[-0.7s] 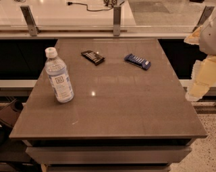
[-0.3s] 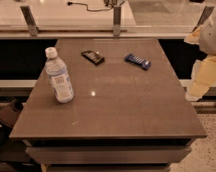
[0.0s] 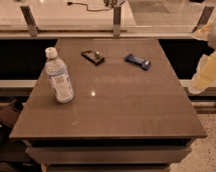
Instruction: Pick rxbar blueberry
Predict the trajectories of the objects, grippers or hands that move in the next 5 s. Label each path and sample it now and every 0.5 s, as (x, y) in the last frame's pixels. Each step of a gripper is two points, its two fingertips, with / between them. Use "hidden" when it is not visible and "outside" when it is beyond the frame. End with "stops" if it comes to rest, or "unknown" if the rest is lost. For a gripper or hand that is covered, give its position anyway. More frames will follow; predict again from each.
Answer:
robot gripper: (191, 90)/(193, 36) (194, 76)/(203, 29) (187, 69)/(199, 30) (175, 65)/(189, 34) (167, 64)/(183, 37) (160, 63)/(176, 39) (151, 65)/(167, 41) (143, 67)/(159, 45) (136, 69)/(152, 49) (131, 71)/(147, 52) (132, 67)/(144, 53)

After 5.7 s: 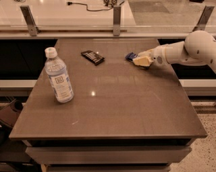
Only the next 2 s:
blue RXBAR blueberry bar: (138, 61) (139, 60) (139, 54) (140, 48) (139, 42)
robot gripper: (134, 61)/(138, 55) (134, 60)/(139, 54) (135, 55)/(140, 49) (136, 48)/(140, 42) (135, 43)/(140, 36)

